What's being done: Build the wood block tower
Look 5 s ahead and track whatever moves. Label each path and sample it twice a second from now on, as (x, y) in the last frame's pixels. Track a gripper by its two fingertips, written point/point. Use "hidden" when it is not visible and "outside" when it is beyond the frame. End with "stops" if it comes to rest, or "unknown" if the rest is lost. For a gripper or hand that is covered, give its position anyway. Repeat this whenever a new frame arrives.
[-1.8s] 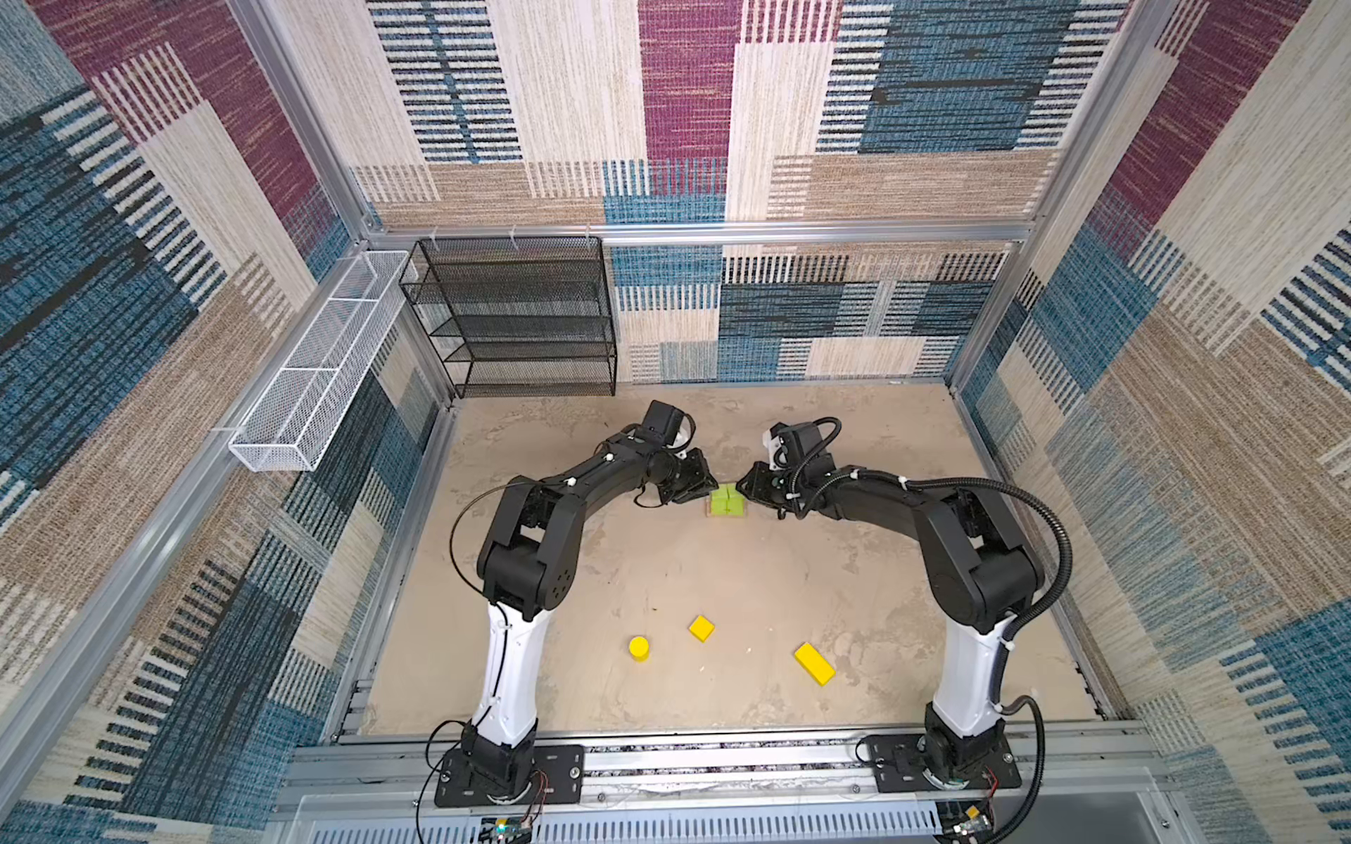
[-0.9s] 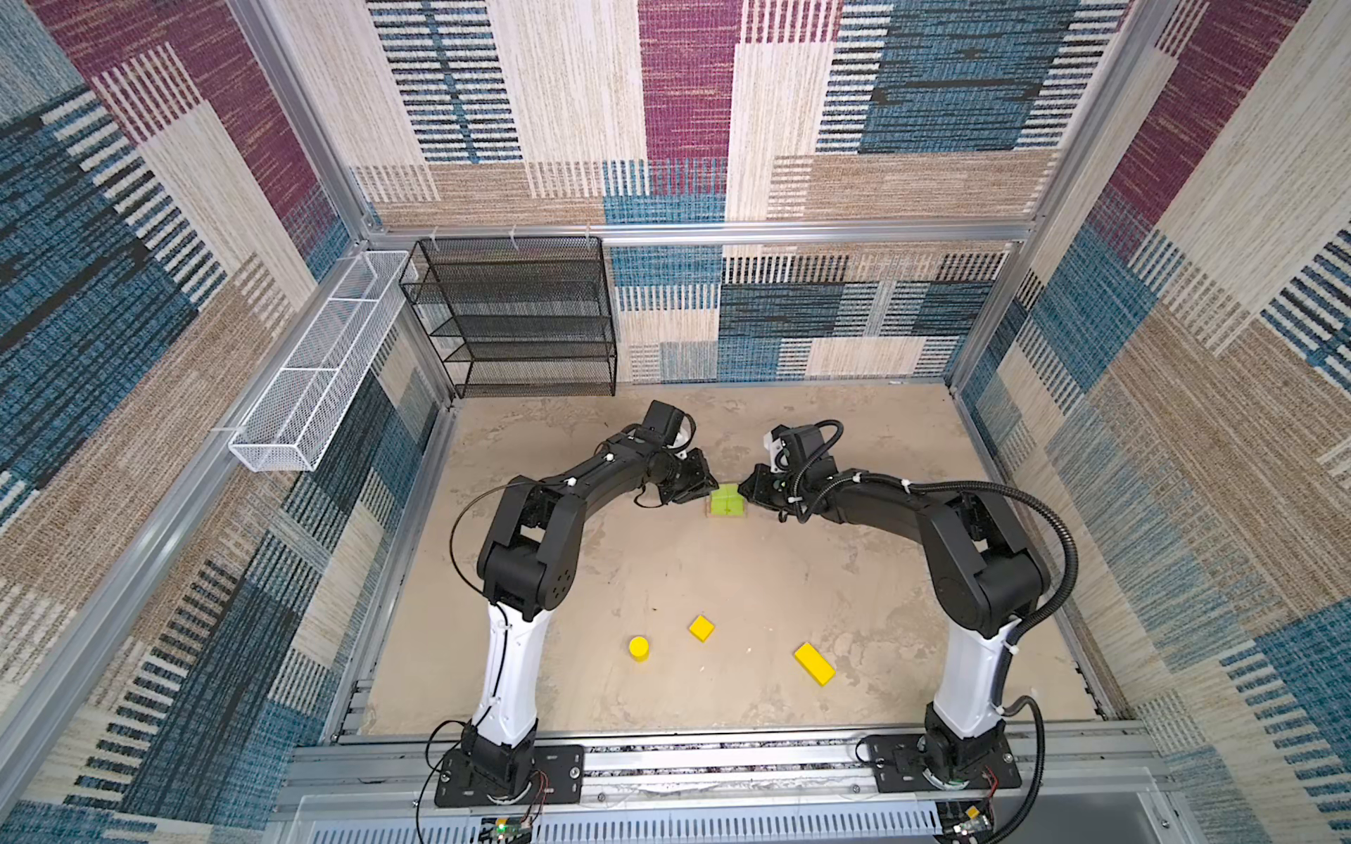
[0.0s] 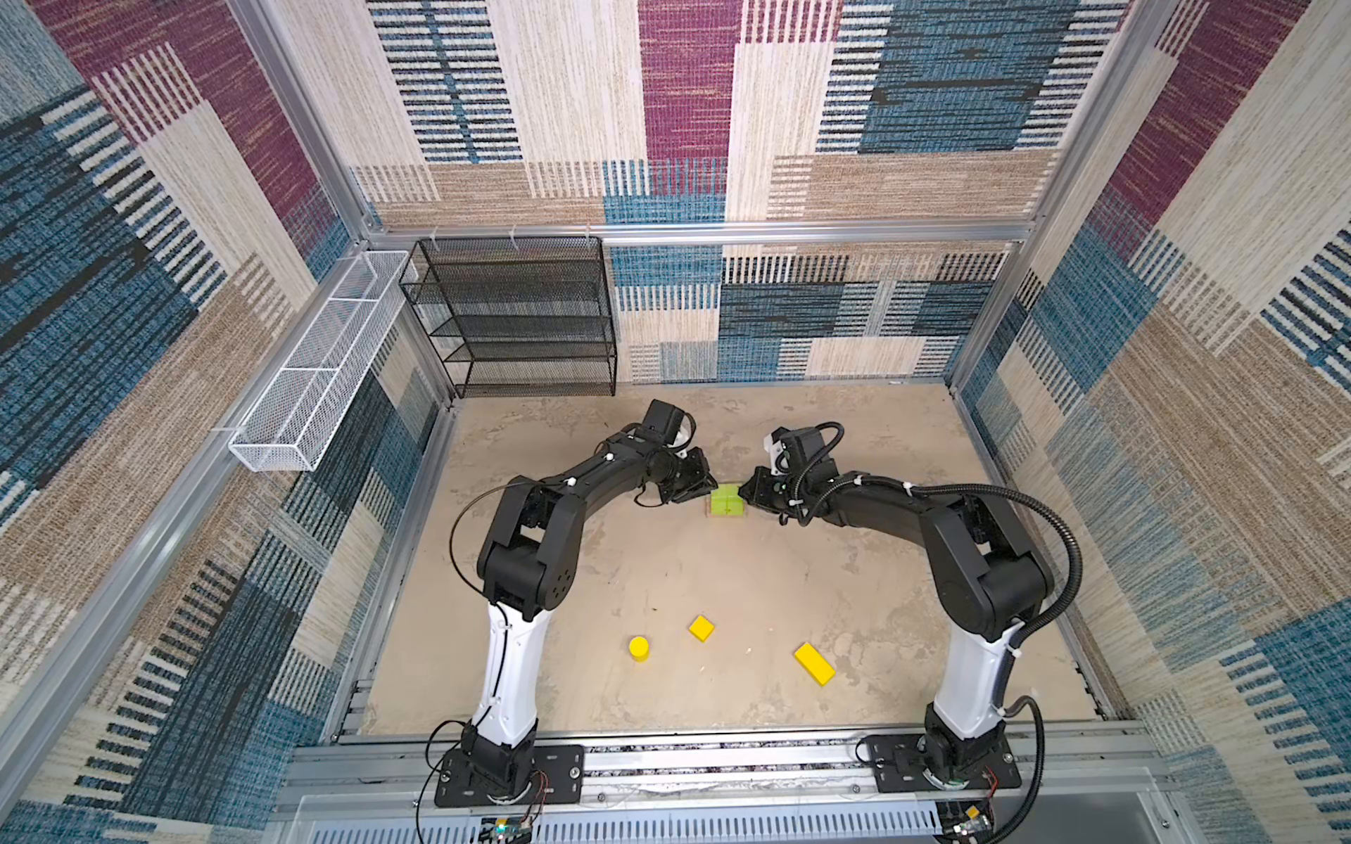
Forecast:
robot's left gripper: (710, 490)/(718, 486) (710, 490)/(718, 485) (709, 490)/(719, 484) (698, 480)/(709, 473) (677, 479)/(688, 472) (665, 479)/(675, 472) (660, 480)/(670, 472) (659, 479)/(669, 472) stops
robot's right gripper: (738, 492)/(743, 494) (739, 494)/(744, 496) (743, 494)/(750, 497) (750, 523)/(763, 527) (764, 613)/(798, 627) (782, 655)/(826, 682) (798, 661)/(844, 700) (802, 659)/(845, 699) (803, 646)/(843, 685) (789, 644)/(833, 677) (778, 637)/(817, 659)

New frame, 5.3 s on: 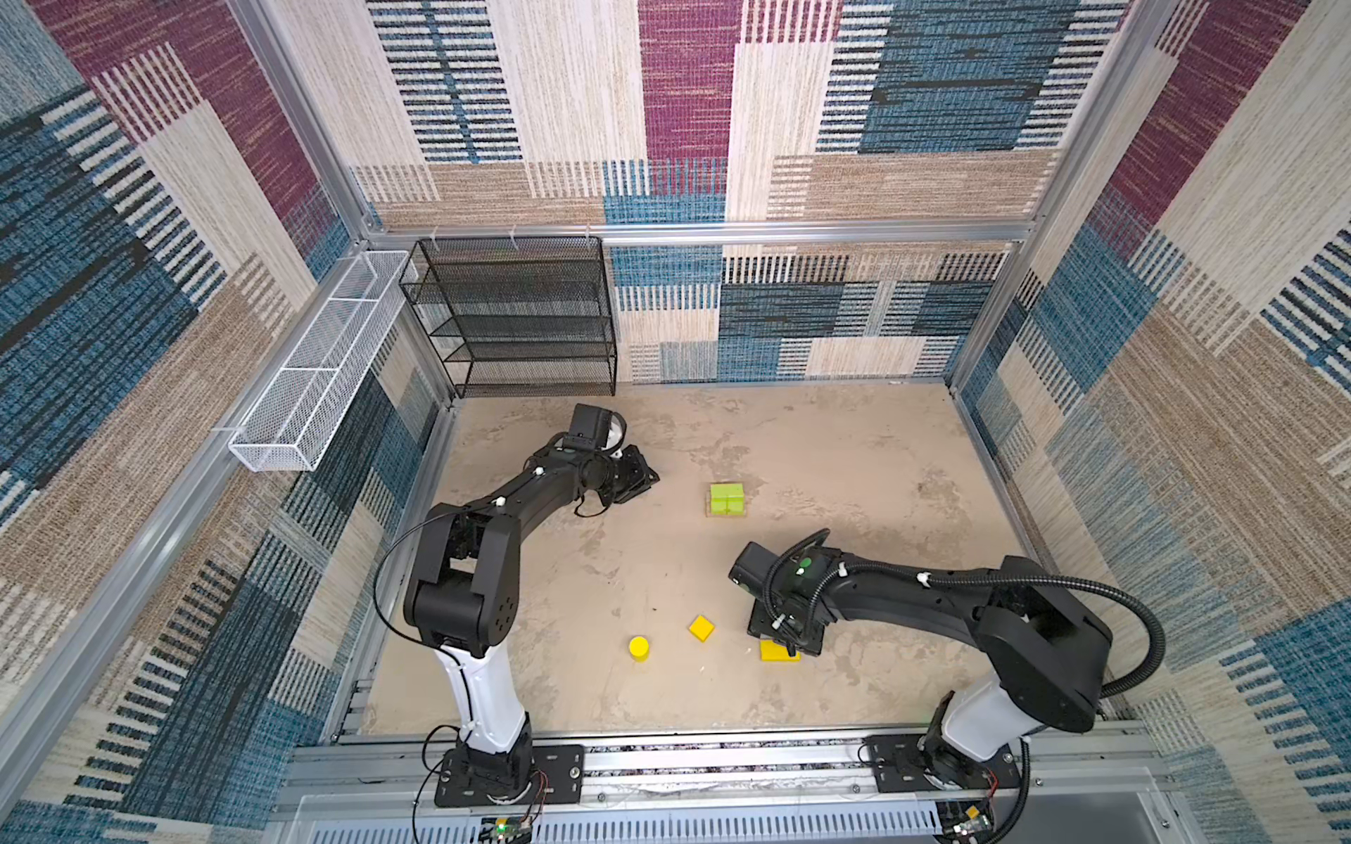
robot's right gripper: (761, 629)/(799, 642) (758, 613)/(801, 620) (750, 640)/(797, 634) (755, 653)/(801, 643) (757, 658)/(800, 647) (754, 660)/(795, 651) (754, 659)/(792, 651) (753, 626)/(788, 623) (744, 545)/(778, 543) (719, 495)/(750, 492) (710, 484)/(741, 480)

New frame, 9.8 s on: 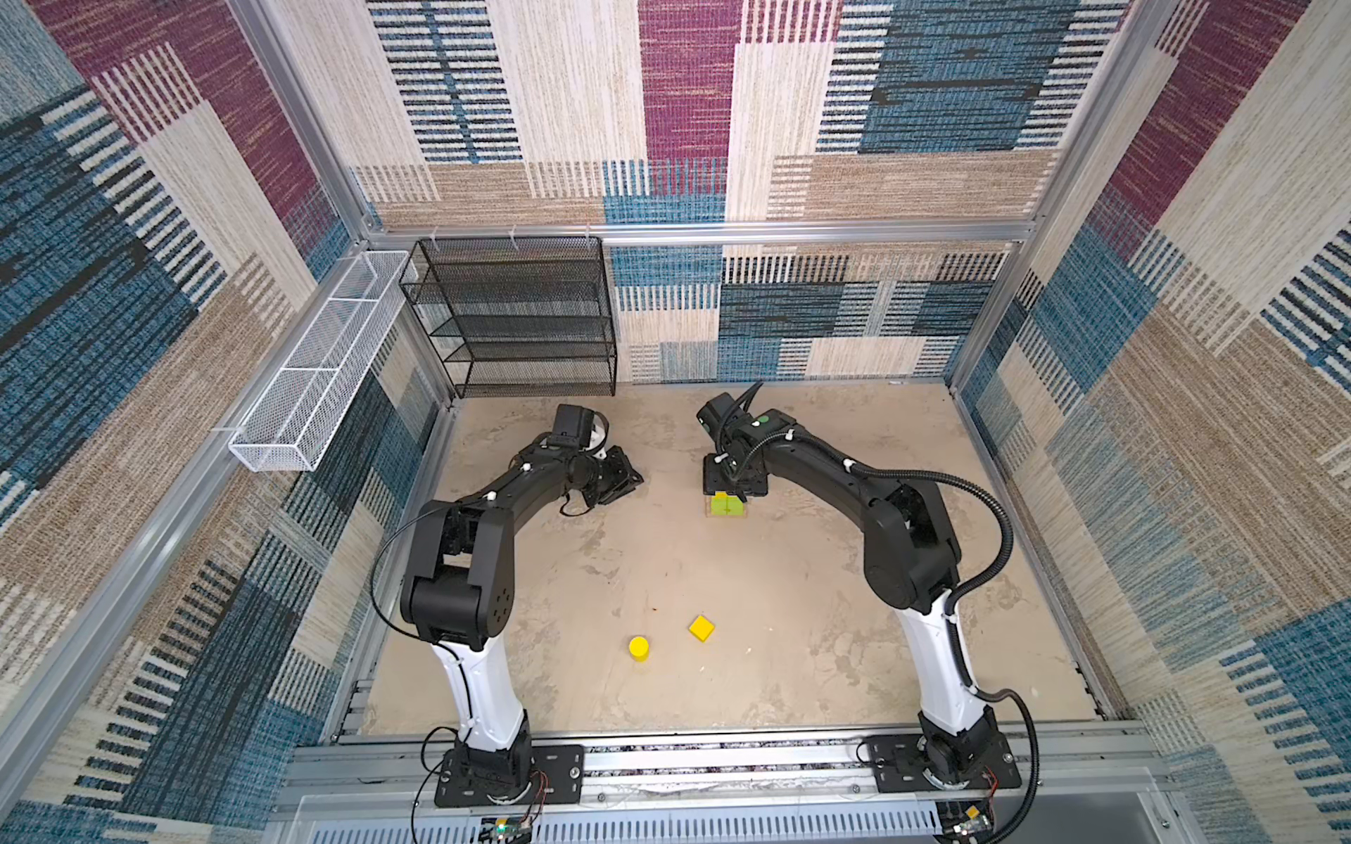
robot's left gripper: (633, 487)/(642, 480) (633, 487)/(642, 480) (633, 487)/(641, 480) (632, 486)/(641, 480) (632, 486)/(640, 479) (631, 488)/(640, 481) (630, 486)/(639, 479) (671, 504)/(683, 503) (667, 572)/(701, 583) (685, 607)/(716, 629) (688, 623)/(714, 643)
robot's right gripper: (711, 487)/(744, 488) (711, 488)/(745, 489) (712, 488)/(745, 489) (711, 485)/(745, 487) (712, 486)/(744, 487) (709, 482)/(749, 486) (720, 467)/(772, 474) (752, 435)/(804, 444) (772, 403)/(818, 413) (804, 418)/(847, 433) (822, 418)/(866, 434)

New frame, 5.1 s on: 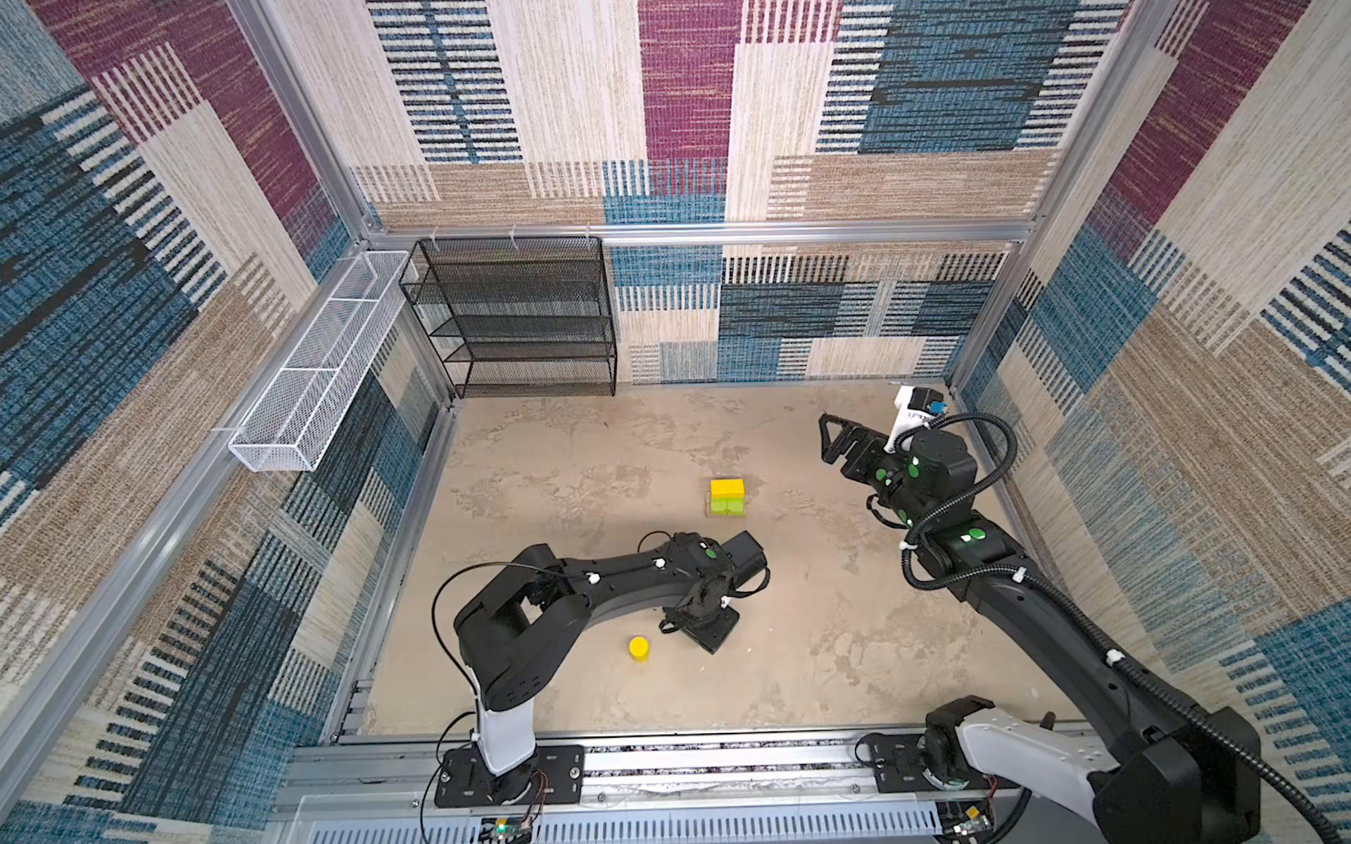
robot's left gripper: (691, 625)/(713, 642) (693, 623)/(711, 636) (693, 623)/(709, 635) (693, 625)/(707, 635) (689, 521)/(707, 525) (724, 485)/(740, 486) stops

